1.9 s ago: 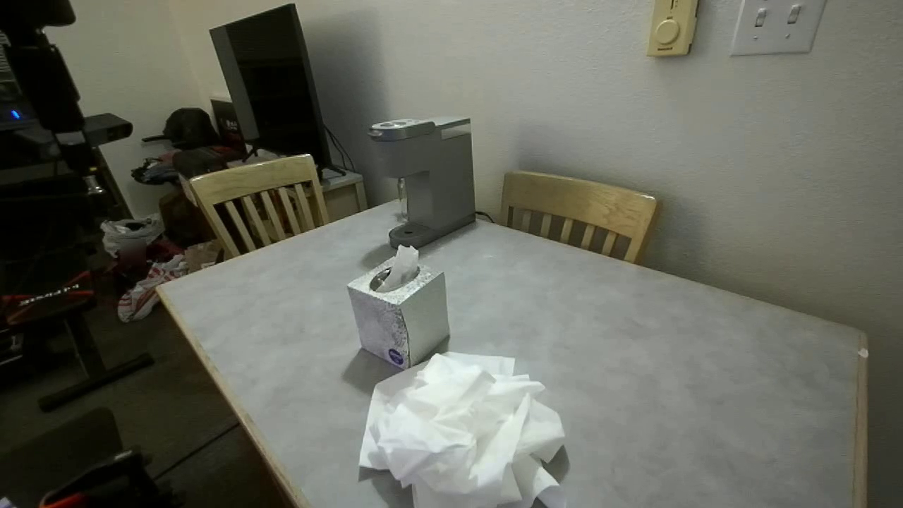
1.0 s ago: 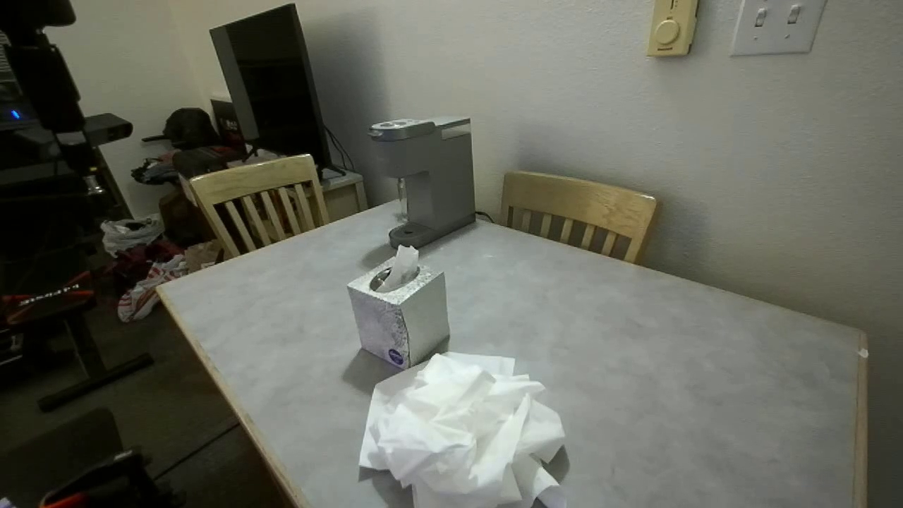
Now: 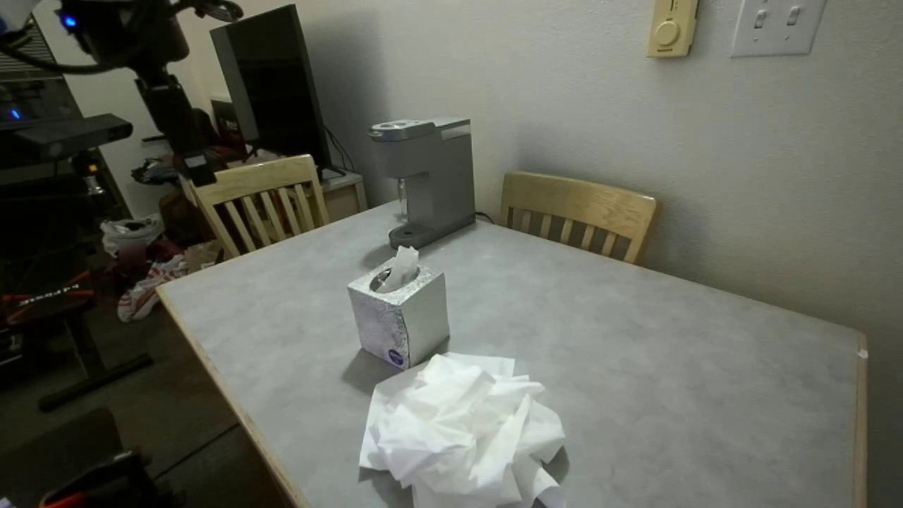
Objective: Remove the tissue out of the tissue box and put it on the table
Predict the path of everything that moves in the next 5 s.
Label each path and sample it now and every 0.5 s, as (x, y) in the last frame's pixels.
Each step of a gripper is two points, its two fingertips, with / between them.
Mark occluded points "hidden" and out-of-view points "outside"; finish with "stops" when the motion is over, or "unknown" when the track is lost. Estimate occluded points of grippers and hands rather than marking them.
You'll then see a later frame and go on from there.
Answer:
gripper: (209, 178)/(192, 149) (223, 178)/(205, 148) (222, 178)/(204, 148) (253, 161)/(232, 135) (318, 154)/(289, 132) (365, 171)/(333, 150) (395, 192)/(357, 172) (398, 223)/(353, 204) (399, 227)/(353, 208) (389, 238)/(343, 220) (401, 261)/(353, 249)

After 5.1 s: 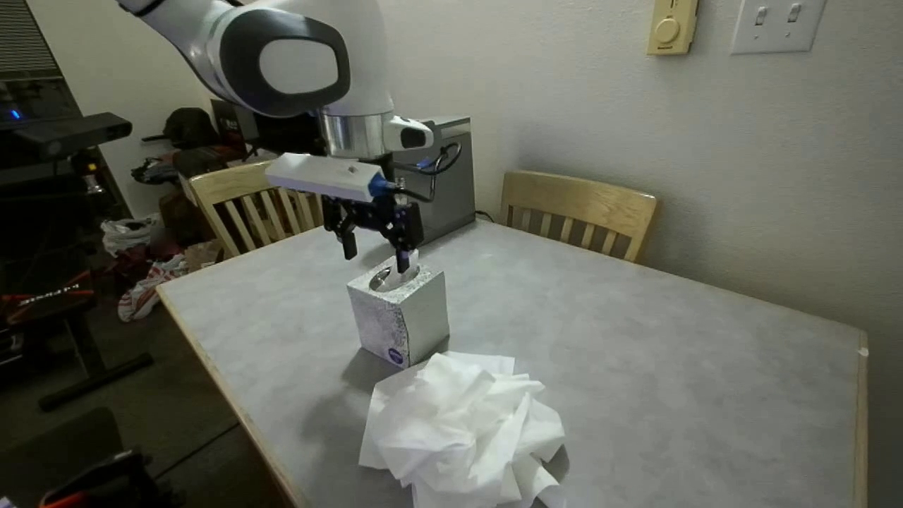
white tissue: (398, 277) (395, 278) (399, 272) (399, 272) (389, 269) (380, 265) (384, 245) (375, 243) (369, 264) (370, 279) (372, 275)
silver cube tissue box: (399, 315) (399, 315) (399, 315) (399, 314) (392, 309) (387, 302) (401, 281) (391, 283) (381, 304) (375, 317) (375, 317)
gripper: (402, 269)/(354, 258) (412, 279)/(363, 271) (425, 255)/(376, 250) (423, 272)/(388, 267) (404, 272)/(396, 271) (396, 256)/(395, 256) (401, 228)/(400, 228) (395, 230)/(394, 230) (386, 260)/(385, 259) (389, 275)/(389, 274) (401, 275)/(380, 265)

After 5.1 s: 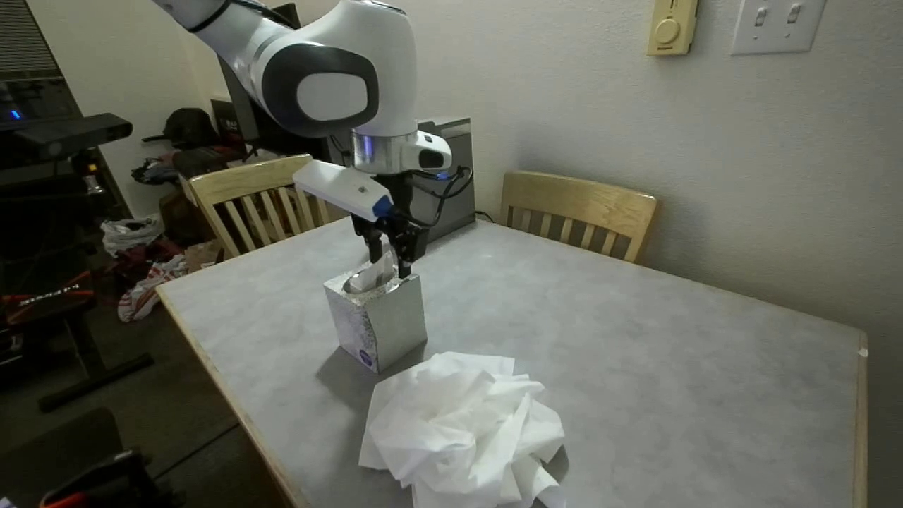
white tissue: (372, 274) (372, 274) (372, 275) (374, 273) (380, 262) (385, 250) (388, 220) (398, 195) (419, 178) (454, 175) (495, 214)
silver cube tissue box: (375, 317) (376, 317) (376, 317) (378, 317) (382, 315) (387, 313) stops
gripper: (404, 275)/(378, 262) (404, 274)/(380, 261) (394, 269)/(391, 268) (394, 261)/(393, 261) (394, 247)/(393, 247) (393, 223)/(393, 223) (398, 168)/(397, 168) (409, 125)/(409, 125) (438, 100)/(438, 100) (474, 103)/(473, 103) (514, 142)/(513, 143)

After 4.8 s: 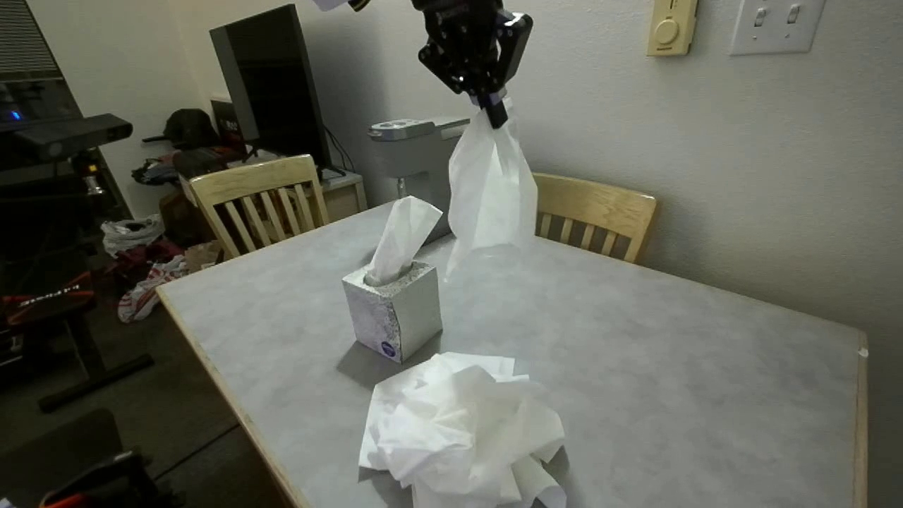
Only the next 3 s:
white tissue: (492, 190) (498, 249) (490, 307) (481, 365) (479, 396) (484, 388) (481, 385)
gripper: (502, 124)/(501, 124) (515, 180)/(514, 180) (510, 293)/(510, 293) (498, 372)/(497, 372) (490, 408)/(485, 400) (496, 336)/(473, 308) (457, 257)/(433, 224)

